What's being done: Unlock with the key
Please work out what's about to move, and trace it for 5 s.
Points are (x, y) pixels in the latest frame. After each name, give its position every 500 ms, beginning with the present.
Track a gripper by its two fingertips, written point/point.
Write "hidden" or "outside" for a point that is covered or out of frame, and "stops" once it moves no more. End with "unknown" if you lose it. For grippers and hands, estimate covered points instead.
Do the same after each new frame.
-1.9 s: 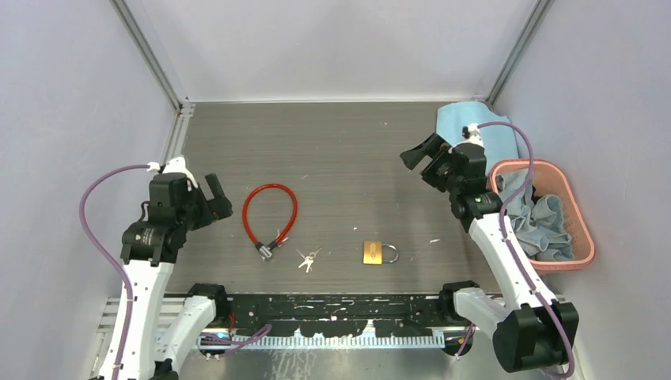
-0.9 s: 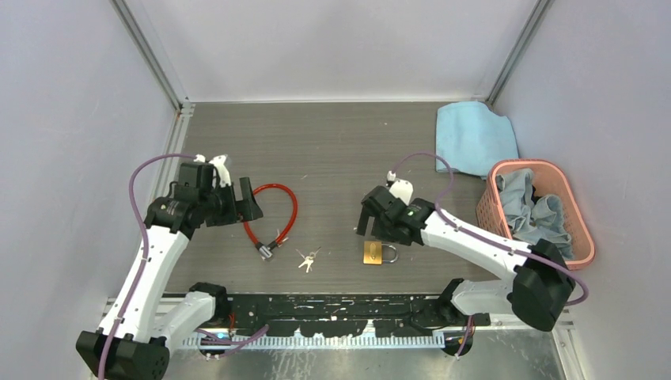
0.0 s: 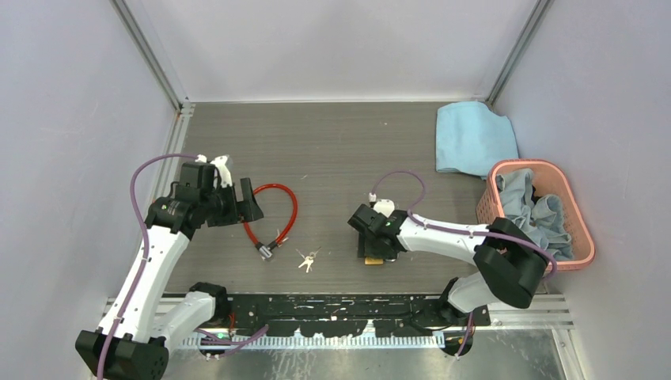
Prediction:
brass padlock: (380, 253) (362, 242) (348, 233) (354, 229) stops
robot's left gripper: (235, 218)/(262, 214) (236, 218)/(262, 214) (239, 219)/(265, 216) (241, 220)/(267, 217) (245, 221)/(270, 220) (275, 233)/(300, 240) (302, 244)/(319, 250) (307, 252)/(317, 256) (313, 253)/(314, 254) (316, 249)/(317, 250) (321, 247)/(321, 248)
robot's right gripper: (365, 255)/(383, 256) (349, 247)/(366, 241) (333, 243)/(353, 226) (349, 239)/(373, 222) (360, 231)/(389, 222) (366, 228)/(396, 226) (369, 232)/(399, 231) (369, 234)/(399, 234) (369, 234)/(399, 234) (360, 236)/(388, 236) (347, 244)/(373, 245)

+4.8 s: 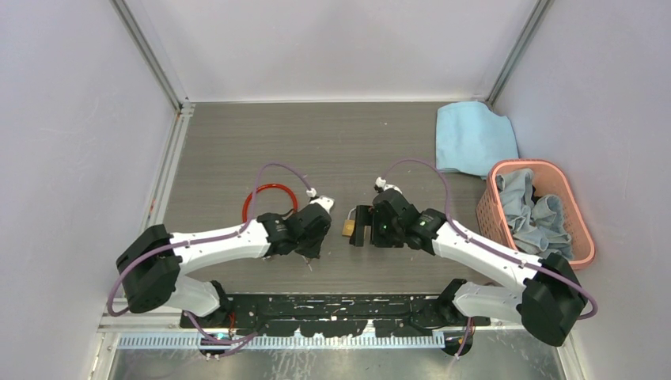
bunch of silver keys: (312, 256) (326, 246) (341, 244) (353, 245) (358, 245) (361, 247) (362, 246) (365, 235) hidden hidden hidden
robot's left gripper: (318, 250)/(318, 250) (325, 243)/(326, 244) (341, 241)/(341, 241) (355, 239)/(355, 240) (358, 242)/(359, 243) (359, 244)/(360, 244) (360, 245)/(360, 245) (348, 225)/(358, 236) (354, 221)/(365, 232) (372, 212)/(383, 223) (378, 215)/(378, 216)
robot's right gripper: (351, 241)/(378, 242) (341, 240)/(363, 242) (346, 233)/(359, 231) (354, 240)/(360, 235) (358, 244)/(361, 238) (361, 238)/(362, 235) (359, 237)/(359, 237) (367, 222)/(368, 222) (384, 209)/(385, 210) (378, 209)/(379, 210) (378, 208)/(379, 208)

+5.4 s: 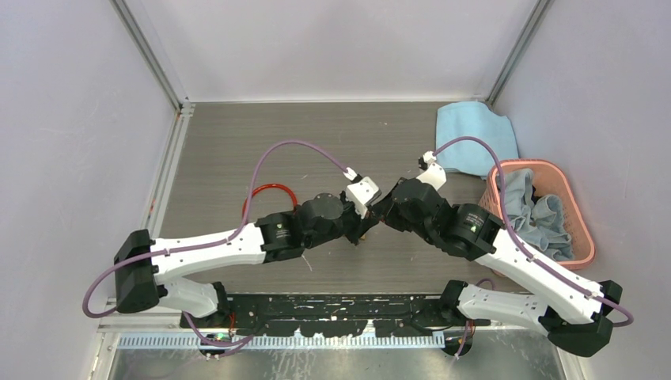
bunch of silver keys: hidden (374, 224) (374, 228) (379, 247) (379, 253) (379, 254) (375, 246) (376, 232) (376, 218) (377, 213) (375, 211)
robot's left gripper: (376, 216)/(377, 217) (375, 222)/(376, 223) (376, 232)/(377, 233) (379, 246)/(379, 247) (380, 253)/(380, 254) (379, 255)/(379, 256) (381, 249)/(380, 257) (379, 223)/(381, 232) (376, 206)/(378, 215) (371, 201)/(374, 210) (373, 204)/(375, 209)
robot's right gripper: (374, 207)/(380, 209) (371, 203)/(391, 206) (368, 230)/(377, 221) (375, 232)/(382, 225) (374, 235)/(377, 229) (370, 232)/(372, 230) (371, 228)/(372, 228) (377, 212)/(377, 212) (379, 202)/(379, 202) (381, 197)/(381, 197) (378, 196)/(378, 196)

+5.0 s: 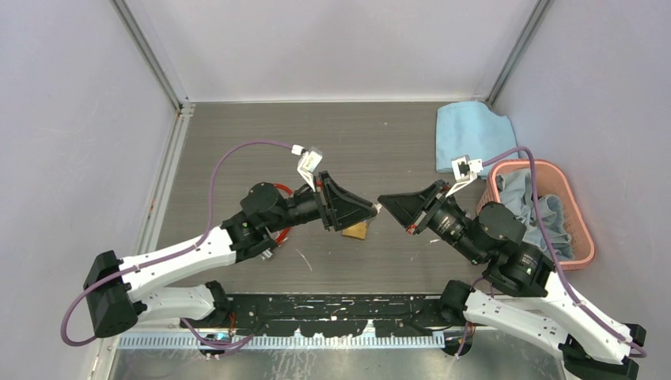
robot's left gripper: (373, 204)/(376, 209) (377, 205)/(379, 210) (378, 207)/(379, 209) (380, 206)/(380, 207) (383, 205)/(383, 207) (383, 205)/(383, 207) (385, 205)/(385, 206) (385, 209)/(385, 209) stops
robot's right gripper: (378, 196)/(378, 196) (377, 197)/(377, 197) (378, 196)/(378, 195) (381, 195)/(381, 195) (380, 194)/(381, 194) (385, 193)/(385, 193) (384, 192)/(385, 192) (387, 198)/(387, 198) (387, 205)/(387, 205) stops

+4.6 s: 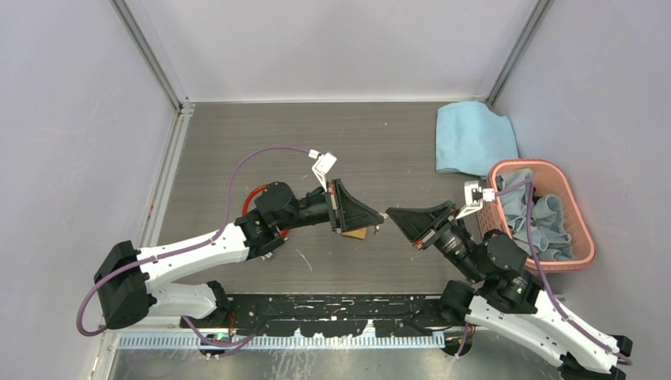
bunch of silver keys: (381, 220) (375, 215) (369, 209) (328, 225) (300, 239) (293, 246) stops
robot's left gripper: (382, 214)/(382, 214) (381, 212)/(381, 213) (372, 204)/(372, 204) (325, 221)/(325, 221) (296, 235)/(297, 235) (290, 242)/(291, 242) stops
robot's right gripper: (387, 207)/(388, 207) (389, 208)/(389, 208) (388, 207)/(400, 204) (382, 196)/(408, 198) (356, 210)/(390, 208) (348, 235)/(381, 233) (344, 242)/(376, 242) (347, 233)/(377, 237) (343, 230)/(372, 235) stops

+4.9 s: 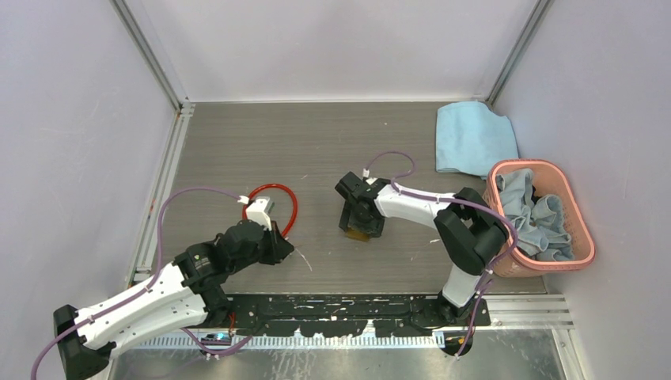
brass padlock: (360, 228) (361, 223) (363, 219) (369, 212) (373, 209) stops
bunch of silver keys: (294, 250) (297, 248) (300, 246) (317, 231) (336, 220) (345, 219) (348, 218) (351, 215) stops
robot's left gripper: (291, 246)/(292, 246) (292, 245)/(293, 245) (297, 240)/(298, 240) (317, 227)/(317, 227) (334, 215)/(335, 215) (343, 212)/(344, 212) (349, 214)/(350, 214) (349, 211)/(349, 211) stops
robot's right gripper: (348, 230)/(370, 235) (348, 224)/(370, 232) (350, 215)/(369, 229) (363, 199)/(376, 220) (366, 195)/(373, 219) (366, 194)/(372, 219) stops

